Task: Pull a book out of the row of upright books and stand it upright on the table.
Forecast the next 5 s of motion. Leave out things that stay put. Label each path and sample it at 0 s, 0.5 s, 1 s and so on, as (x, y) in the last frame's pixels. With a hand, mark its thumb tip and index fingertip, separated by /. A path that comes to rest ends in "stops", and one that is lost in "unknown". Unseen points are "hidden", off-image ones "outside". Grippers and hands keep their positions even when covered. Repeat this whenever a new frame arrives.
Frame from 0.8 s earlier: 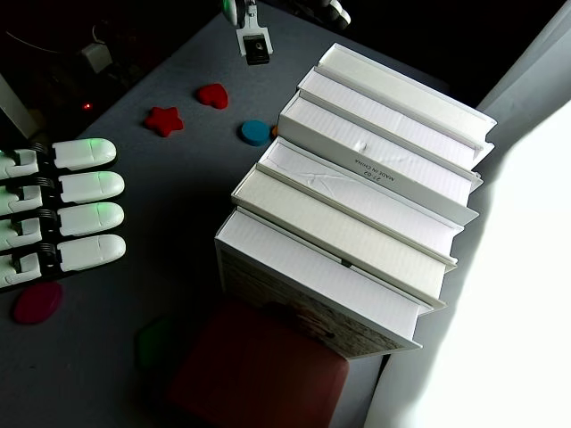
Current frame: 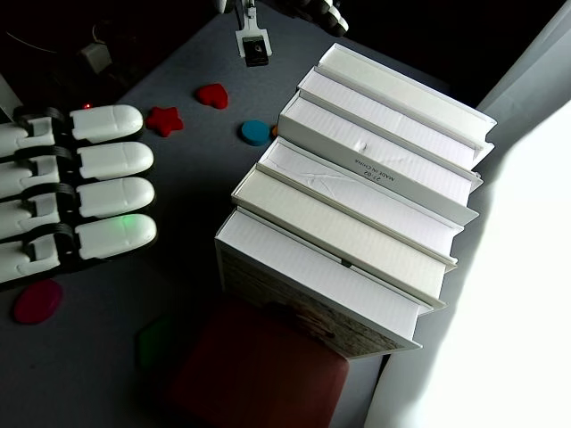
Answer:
white book with dark portrait cover: (339, 225) (339, 225) (338, 224) (320, 213) (281, 193) (244, 180) (232, 176) (232, 176) (233, 176) (231, 181) (221, 183)
white book with brown picture cover: (312, 288) (312, 288) (312, 288) (312, 289) (311, 290) (311, 290) (311, 290) (311, 290) (311, 290) (301, 307) (287, 331)
book with cream pages: (327, 252) (327, 252) (327, 252) (327, 253) (326, 254) (326, 254) (326, 254) (326, 254) (326, 254) (318, 268) (304, 289)
left robot hand: (37, 162)/(141, 119) (165, 130)/(265, 81) (191, 152)/(272, 132) (180, 146)/(251, 150) (132, 121)/(201, 132) (89, 112)/(162, 87) (68, 89)/(145, 13) (125, 140)/(199, 23) (149, 169)/(229, 54) (151, 173)/(223, 82) (141, 167)/(200, 98)
right robot hand: (222, 12)/(339, 36) (219, 13)/(336, 41) (220, 19)/(334, 45) (220, 19)/(334, 45) (220, 15)/(336, 43) (222, 17)/(336, 43) (223, 19)/(335, 43) (225, 21)/(337, 44) (224, 23)/(334, 48) (223, 25)/(331, 49) (223, 24)/(328, 47)

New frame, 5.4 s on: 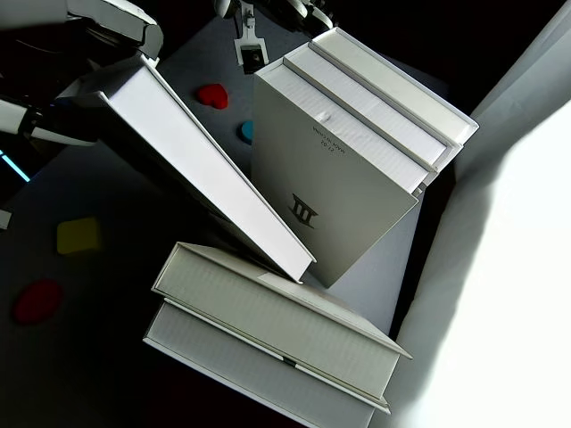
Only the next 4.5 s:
white book with dark portrait cover: (186, 169) (116, 131) (117, 119) (152, 137) (174, 143) (185, 143) (191, 142) stops
left robot hand: (97, 138)/(149, 73) (49, 99)/(105, 69) (55, 87)/(117, 58) (96, 99)/(150, 72) (122, 100)/(180, 76) (118, 101)/(209, 65) (97, 105)/(228, 42) (91, 89)/(219, 15) (62, 162)/(180, 111) (14, 205)/(119, 165)
right robot hand: (221, 16)/(325, 41) (221, 16)/(325, 41) (222, 26)/(324, 42) (232, 41)/(314, 43) (228, 41)/(312, 42) (224, 35)/(314, 42) (224, 29)/(317, 41) (225, 23)/(324, 36) (231, 19)/(339, 35) (231, 13)/(342, 31)

